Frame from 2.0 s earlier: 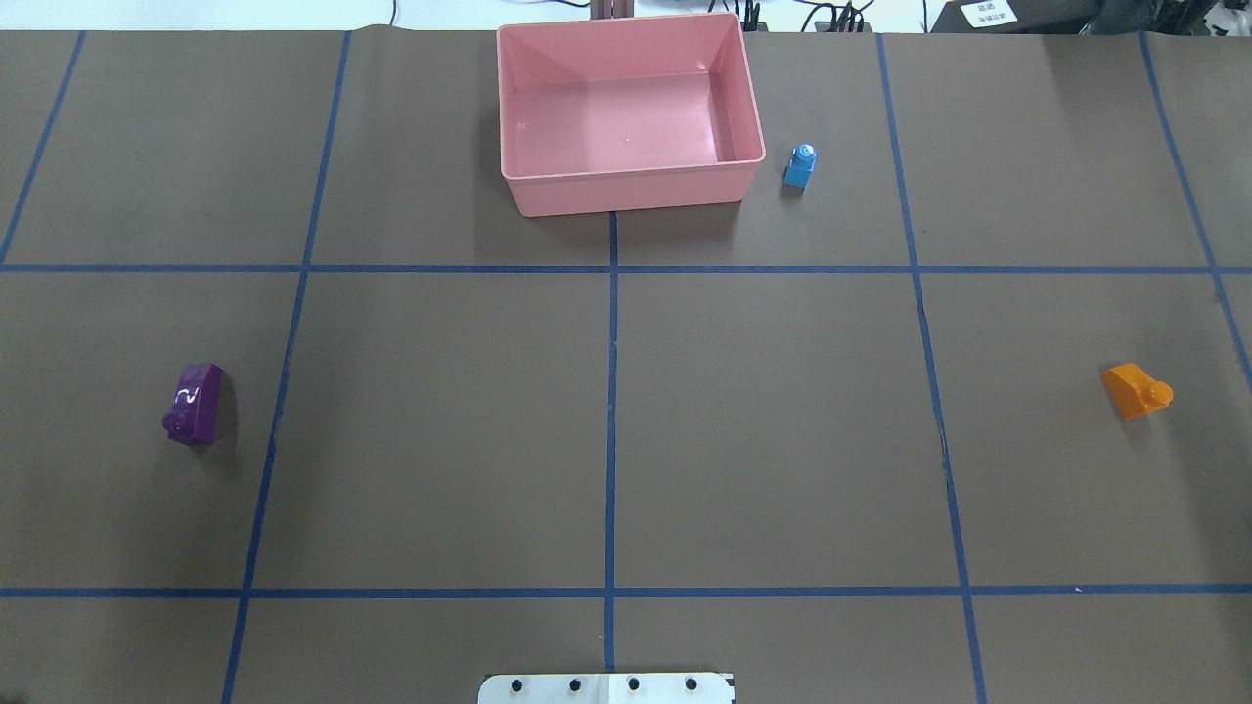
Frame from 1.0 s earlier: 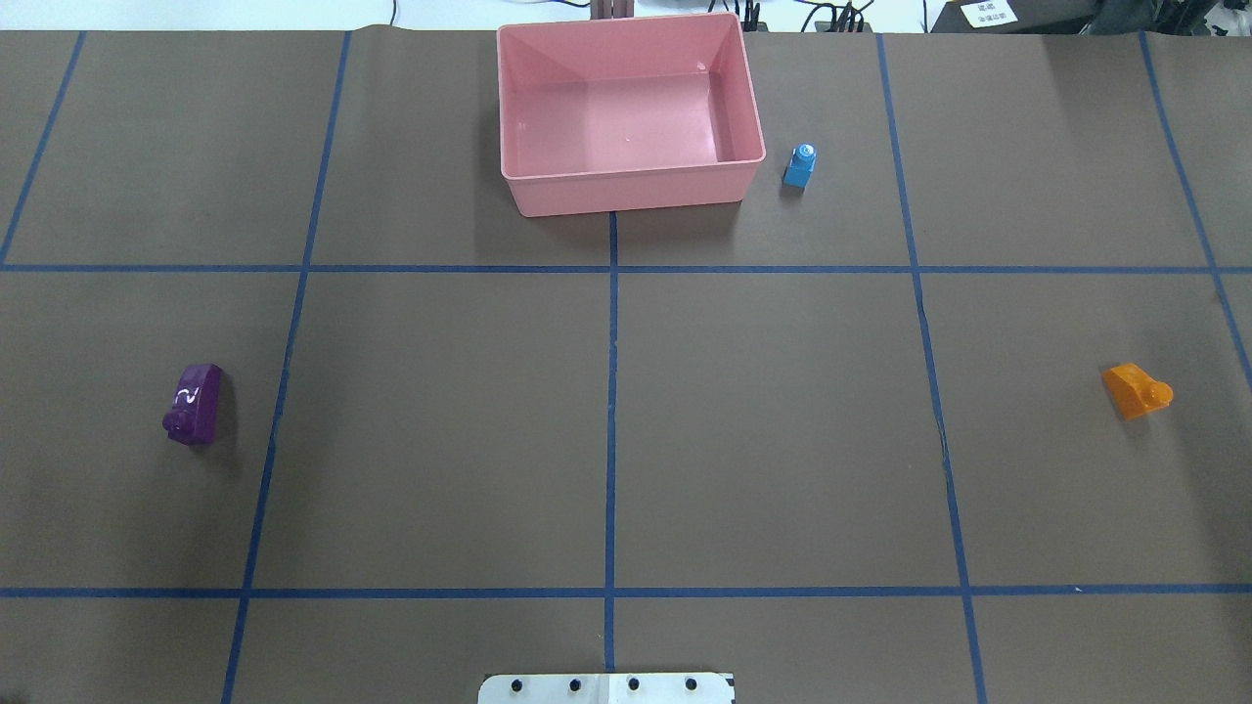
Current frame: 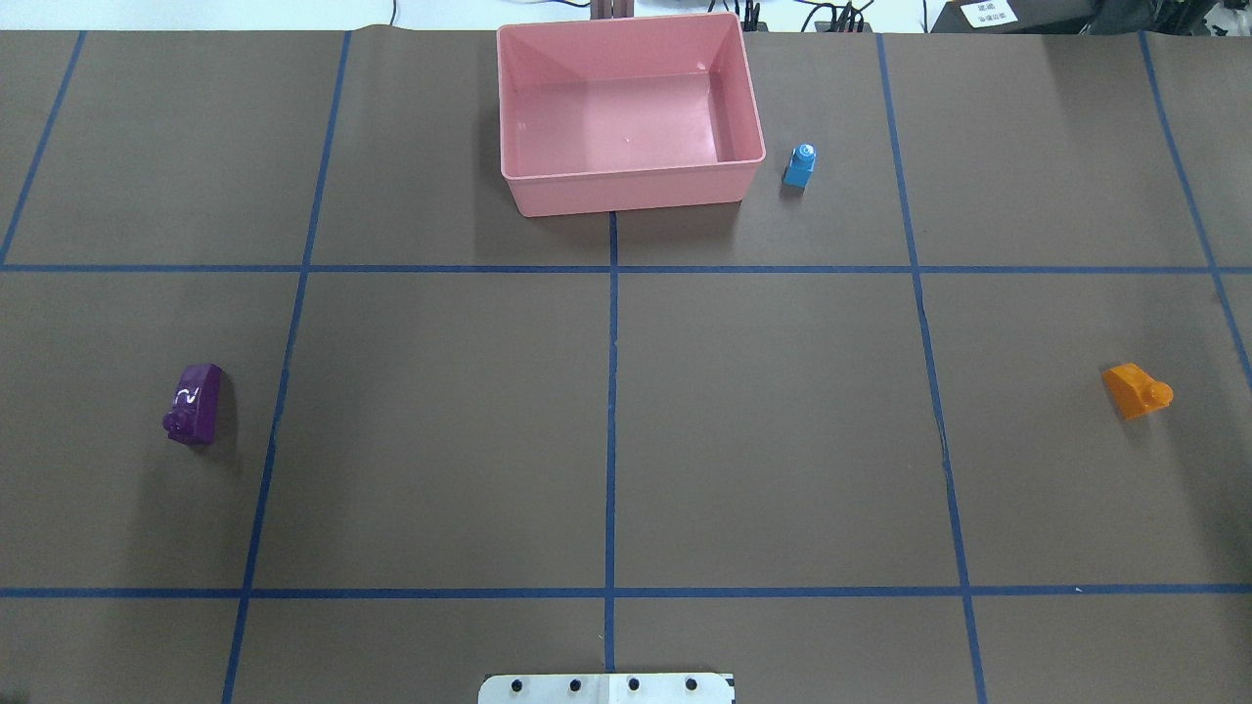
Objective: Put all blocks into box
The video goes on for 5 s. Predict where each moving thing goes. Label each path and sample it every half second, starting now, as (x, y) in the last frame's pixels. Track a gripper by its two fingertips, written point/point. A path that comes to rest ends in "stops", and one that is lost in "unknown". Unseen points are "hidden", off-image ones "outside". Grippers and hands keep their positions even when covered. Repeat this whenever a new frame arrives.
orange block: (1137, 389) (1137, 389) (1137, 389) (1136, 390) (1131, 397) (1035, 306) (860, 172) (714, 103) (657, 120) (630, 151) (628, 160)
purple block: (194, 403) (194, 403) (194, 403) (194, 403) (194, 403) (194, 403) (194, 403) (207, 401) (315, 320) (435, 183) (496, 142)
robot's left gripper: outside outside/(48, 330) outside/(56, 330) outside/(59, 332) (28, 370)/(101, 364) (115, 403)/(185, 396) (156, 405)/(219, 400) (191, 411)/(220, 409) (292, 343)/(319, 341) (421, 183)/(449, 175) (494, 82)/(520, 71)
robot's right gripper: outside (1213, 354)/outside (1113, 371)/(1168, 352) (1103, 392)/(1152, 376) (1112, 392)/(1132, 385) (1035, 318)/(1059, 314) (855, 167)/(882, 171) (703, 93)/(729, 102) (645, 105)/(668, 116) (630, 91)/(681, 120) (750, 50)/(813, 80)

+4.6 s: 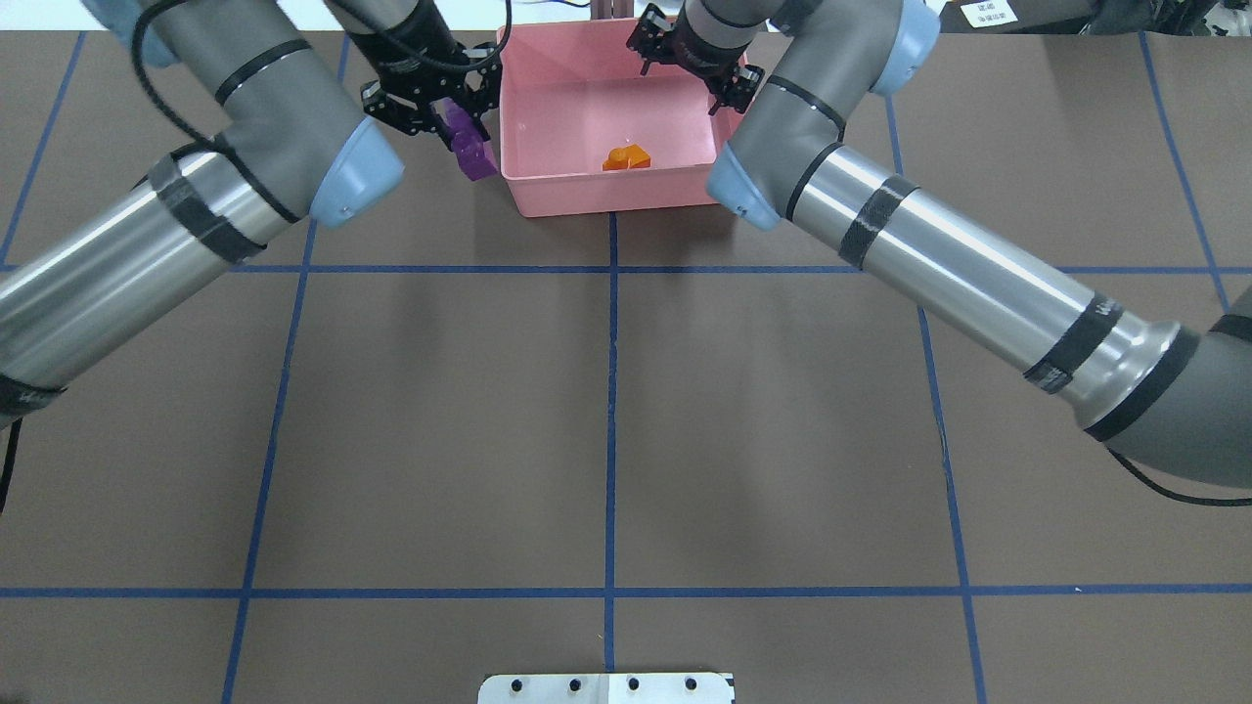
purple block: (466, 141) (506, 143) (547, 144) (560, 145) stops
small blue block: hidden hidden (800, 166) (800, 166) (800, 166) (800, 166) (800, 166) (791, 109) (780, 48) (734, 42) (667, 68)
robot's left gripper: (449, 149)/(478, 140) (503, 74)/(529, 62) (509, 65)/(556, 43) (444, 31)/outside (347, 29)/outside (326, 41)/(395, 1) (326, 41)/(395, 0) (253, 83)/(321, 47) (91, 287)/(162, 286) outside/(51, 477) outside/(1, 614)
robot's right gripper: (648, 76)/(705, 109) (788, 54)/(851, 80) (858, 97)/(921, 117) (817, 118)/(878, 139) (784, 132)/(844, 154) (777, 144)/(834, 166) (792, 160)/(814, 169) (824, 100)/(846, 111) (824, 27)/(848, 41) (691, 25)/(714, 40) (634, 59)/(656, 75)

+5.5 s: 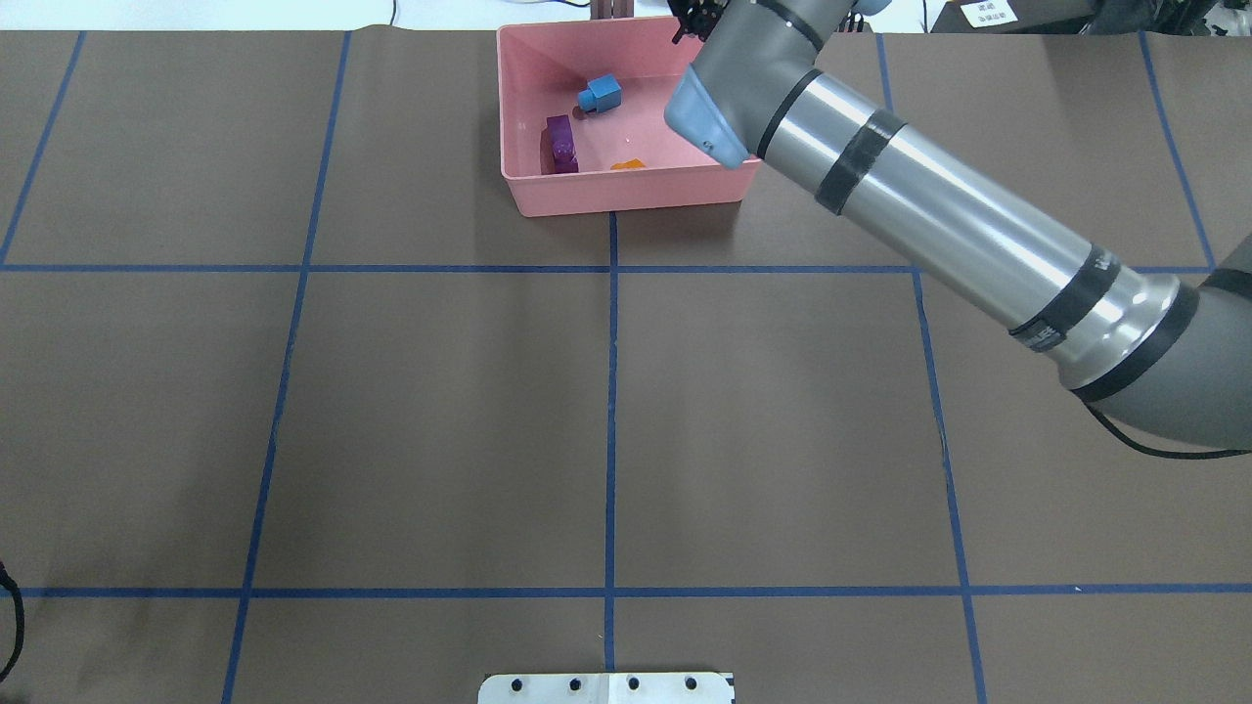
long blue block: hidden hidden hidden hidden (124, 599) (355, 329) (479, 156) (548, 60) (556, 57) (566, 65) (580, 70)
robot's left gripper: outside outside outside outside (180, 523)/(205, 531) (341, 295)/(370, 296) (481, 108)/(511, 105) (529, 30)/(556, 24) (530, 34)/(556, 28) (526, 37)/(572, 27) outside
robot's right gripper: outside/(678, 34) outside (964, 73)/(1037, 115) (1136, 278)/(1218, 304) outside outside outside outside outside outside outside

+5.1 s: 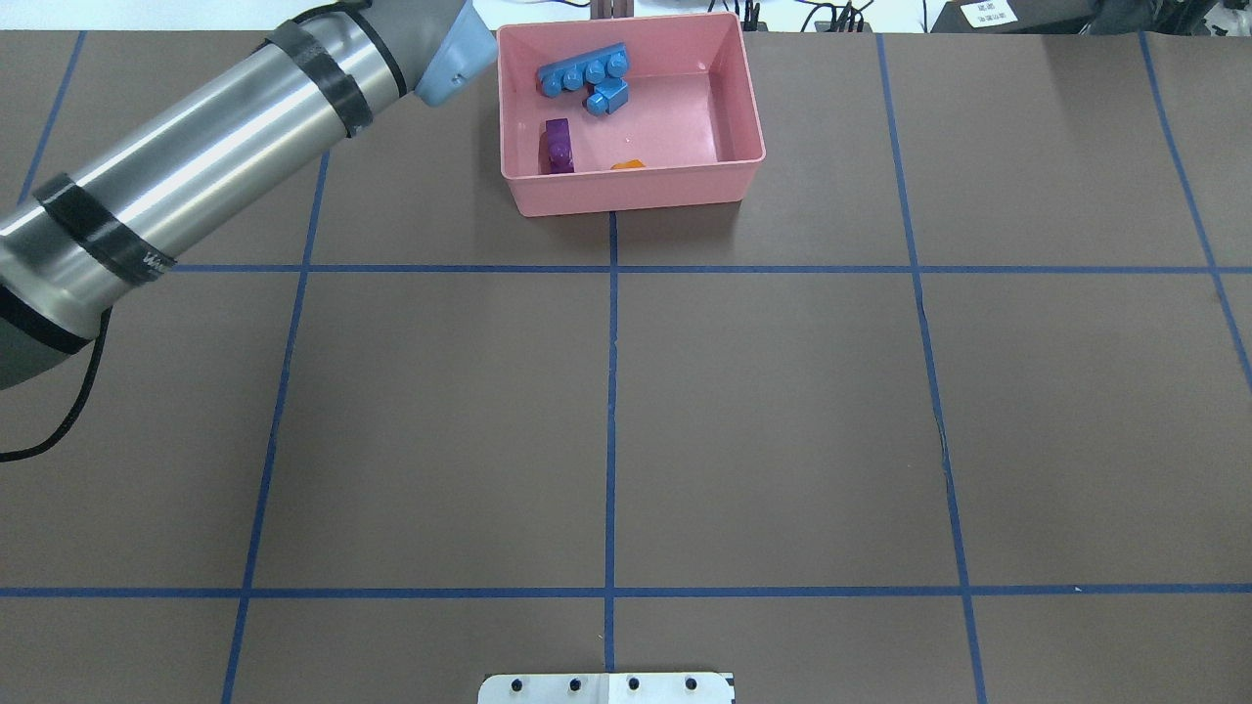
green block: hidden hidden (1099, 250) (853, 111) (702, 80) (660, 122) (651, 131) stops
robot's left gripper: outside (378, 27)/(456, 15) (157, 98)/(233, 109) outside outside outside outside outside outside outside outside
robot's right gripper: outside outside (1114, 252)/(1135, 253) (845, 115)/(868, 120) (678, 88)/(707, 95) (702, 77)/(772, 96) (960, 163)/(1032, 172) (1243, 275)/outside outside outside outside

